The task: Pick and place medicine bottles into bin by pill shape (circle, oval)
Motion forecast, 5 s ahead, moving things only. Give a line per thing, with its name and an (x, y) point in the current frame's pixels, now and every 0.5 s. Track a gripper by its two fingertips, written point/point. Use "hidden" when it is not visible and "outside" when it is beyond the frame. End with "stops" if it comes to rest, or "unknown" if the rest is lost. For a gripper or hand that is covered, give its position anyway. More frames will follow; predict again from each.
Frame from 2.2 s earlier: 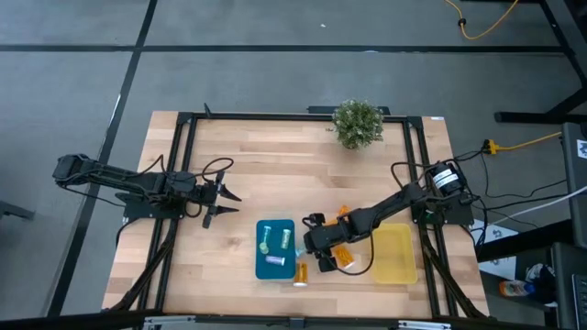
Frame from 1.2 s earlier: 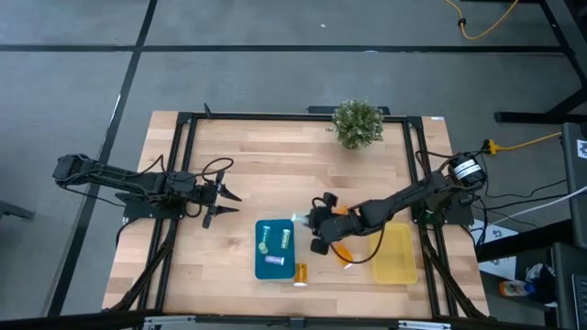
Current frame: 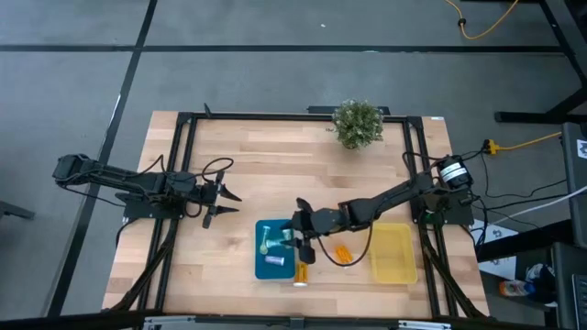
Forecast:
robot's right gripper: (281, 243)/(281, 230) (288, 240)/(288, 227) (291, 239)/(292, 227) (291, 240)/(292, 228) (291, 241)/(292, 229) (299, 232)/(301, 219) (330, 226)/(335, 215) (327, 222)/(333, 211) (327, 224)/(335, 208) stops

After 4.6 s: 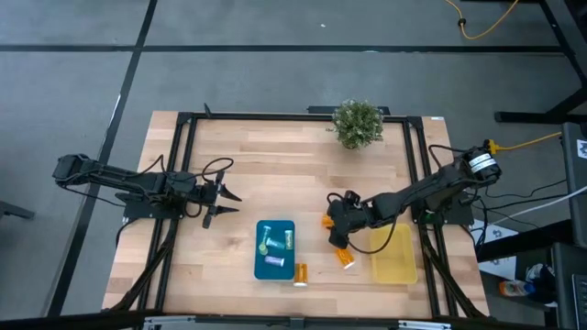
orange pill bottle: (333, 223) (334, 223) (330, 221) (327, 220) hidden hidden hidden hidden hidden (392, 254) (392, 254)
robot's right gripper: (327, 228)/(332, 212) (330, 229)/(336, 213) (331, 229)/(335, 217) (329, 222)/(335, 213) (378, 223)/(388, 217) (388, 243)/(400, 237) (391, 247)/(403, 242) (390, 248)/(407, 241) (374, 235)/(391, 228) (370, 210)/(386, 202) (372, 194)/(385, 182)

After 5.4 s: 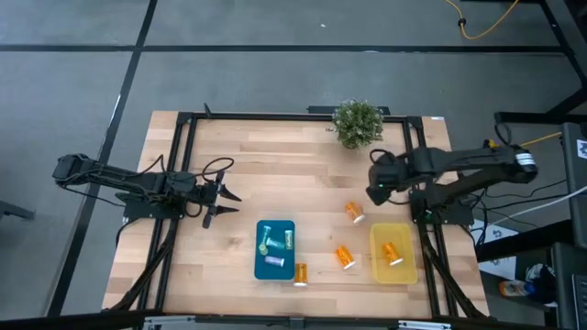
orange pill bottle: (354, 212) (354, 212) hidden hidden hidden hidden hidden hidden (386, 235) hidden hidden
robot's right gripper: (380, 190)/(395, 181) (353, 203)/(364, 196) (348, 209)/(359, 201) (350, 219)/(360, 209) (350, 215)/(358, 208) (371, 218)/(380, 211) (387, 243)/(398, 237) (388, 245)/(403, 239) (386, 246)/(403, 238) (359, 250)/(373, 240) (343, 260)/(355, 249)

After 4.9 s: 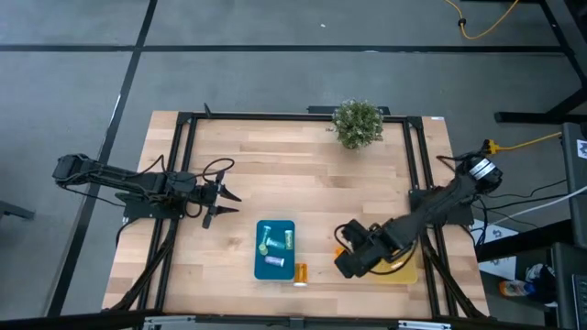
orange pill bottle: (344, 257) (344, 257) (344, 257) hidden hidden hidden hidden hidden hidden (395, 240) (395, 240)
robot's right gripper: (342, 258)/(354, 246) (338, 261)/(350, 249) (336, 261)/(348, 250) (339, 257)/(346, 250) (364, 237)/(373, 229) (400, 255)/(413, 252) (395, 249)/(409, 247) (393, 249)/(411, 246) (347, 256)/(359, 245) (314, 271)/(315, 254) (308, 274)/(307, 258)

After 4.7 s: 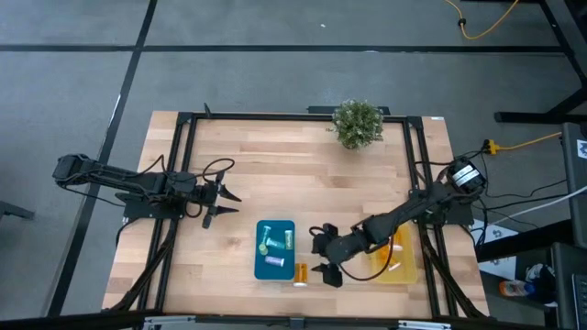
robot's right gripper: (312, 270)/(312, 254) (308, 274)/(309, 258) (305, 279)/(306, 263) (307, 282)/(315, 268) (303, 294)/(314, 282) (298, 282)/(311, 271) (313, 278)/(326, 267) (333, 281)/(344, 268) (313, 287)/(316, 268) (312, 276)/(313, 258) (313, 276)/(312, 259)

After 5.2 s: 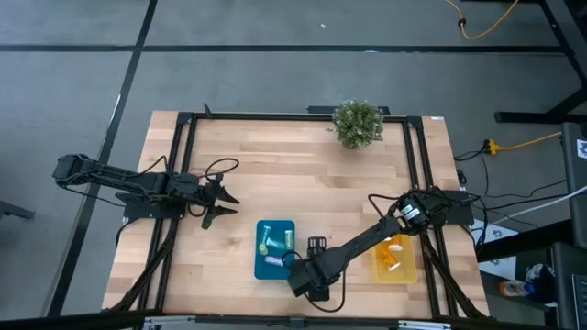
robot's right gripper: (315, 276)/(314, 259) (328, 267)/(329, 256) (350, 269)/(355, 258) (401, 268)/(411, 262) (400, 272)/(412, 265) (399, 269)/(416, 263) (398, 269)/(416, 263) (377, 274)/(392, 266) (337, 271)/(345, 251) (305, 223)/(311, 205) (288, 218)/(287, 202)

